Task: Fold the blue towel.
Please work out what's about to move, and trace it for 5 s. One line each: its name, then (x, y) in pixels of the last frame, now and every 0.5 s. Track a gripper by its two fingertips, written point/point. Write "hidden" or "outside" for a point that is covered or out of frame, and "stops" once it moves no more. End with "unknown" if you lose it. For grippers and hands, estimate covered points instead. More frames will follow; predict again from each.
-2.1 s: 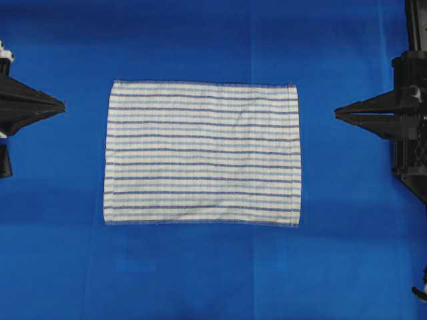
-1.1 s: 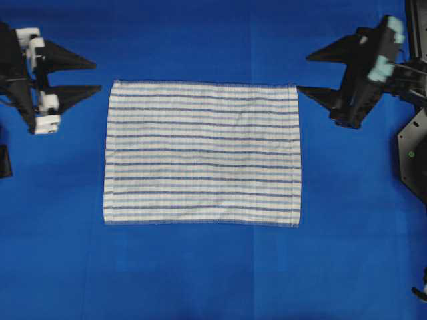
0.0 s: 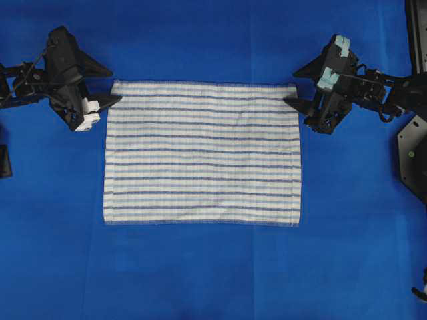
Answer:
blue-striped white towel: (202, 153) (203, 151) (203, 148) (202, 151) (202, 158) (202, 167) (202, 176) (202, 179) stops
robot's left gripper: (109, 74)/(120, 101) (116, 84)/(121, 95) (116, 88)/(118, 92) (114, 89)/(115, 93) (115, 124)/(116, 129) (113, 155)/(113, 160) (116, 179)/(115, 184) (119, 174)/(115, 201) (115, 166)/(108, 205) (114, 126)/(114, 164) (116, 131)/(117, 166)
robot's right gripper: (286, 101)/(298, 78) (289, 94)/(294, 85) (291, 91)/(292, 88) (293, 89)/(294, 86) (291, 123)/(292, 119) (293, 167)/(293, 163) (292, 197)/(292, 192) (283, 226)/(284, 188) (290, 226)/(288, 187) (292, 164)/(299, 130) (287, 162)/(297, 131)

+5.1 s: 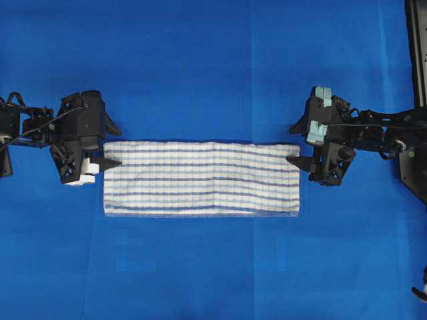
blue-striped white towel: (202, 179) (202, 175) (205, 163) (209, 151) (215, 136) (223, 118) (231, 115) (238, 118) (232, 126) (217, 133) (207, 138)
robot's left gripper: (117, 133)/(117, 164) (115, 148)/(115, 152) (107, 142)/(107, 146) (107, 142)/(107, 147) (137, 166)/(137, 170) (192, 191)/(192, 196) (232, 211)/(233, 215) (250, 216)/(250, 220) (231, 215)/(231, 220) (204, 205)/(205, 209) (191, 192)/(197, 225)
robot's right gripper: (288, 161)/(295, 134) (290, 150)/(290, 149) (294, 150)/(294, 149) (302, 149)/(302, 148) (292, 82)/(293, 81) (262, 34)/(263, 33) (227, 9)/(228, 8) (233, 17)/(234, 16) (229, 26)/(229, 24) (197, 39)/(198, 38) (183, 42)/(185, 36)

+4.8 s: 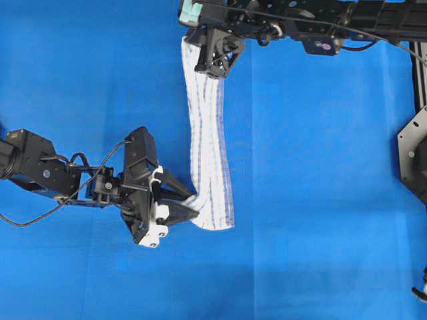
blue-striped white towel: (209, 137) (201, 138) (192, 138) (192, 138) (192, 138) (192, 138) (192, 137) (193, 137) (193, 137) (193, 147) (193, 165)
robot's left gripper: (194, 200)/(196, 214) (184, 193)/(190, 226) (154, 170)/(158, 204) (154, 73)/(165, 109) (155, 35)/(171, 65) (154, 30)/(172, 58) (157, 35)/(171, 57) (162, 45)/(167, 54) (171, 52)/(173, 57) (170, 69)/(172, 74) (172, 133)/(173, 137)
robot's right gripper: (188, 39)/(189, 38) (176, 55)/(190, 18) (205, 49)/(220, 7) (230, 52)/(247, 12) (221, 63)/(237, 28) (212, 63)/(229, 32) (211, 68)/(223, 45) (215, 61)/(217, 59) (217, 55)/(218, 53) (216, 72)/(217, 69) (222, 123)/(222, 120)

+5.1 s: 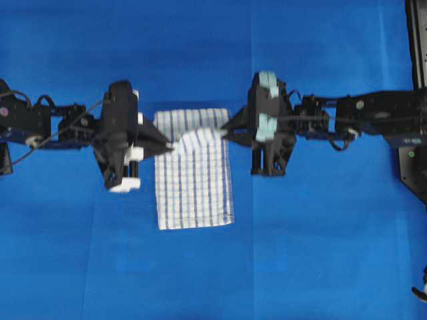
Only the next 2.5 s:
blue-striped white towel: (193, 169) (194, 177) (195, 183) stops
robot's left gripper: (171, 144)/(172, 149) (169, 190)/(168, 195) (172, 210)/(171, 217) (171, 197)/(164, 239) (150, 178)/(140, 224) (97, 130)/(87, 178)
robot's right gripper: (222, 136)/(223, 133) (227, 190)/(227, 187) (226, 213)/(226, 210) (227, 238)/(225, 194) (257, 195)/(254, 148) (326, 165)/(323, 114)

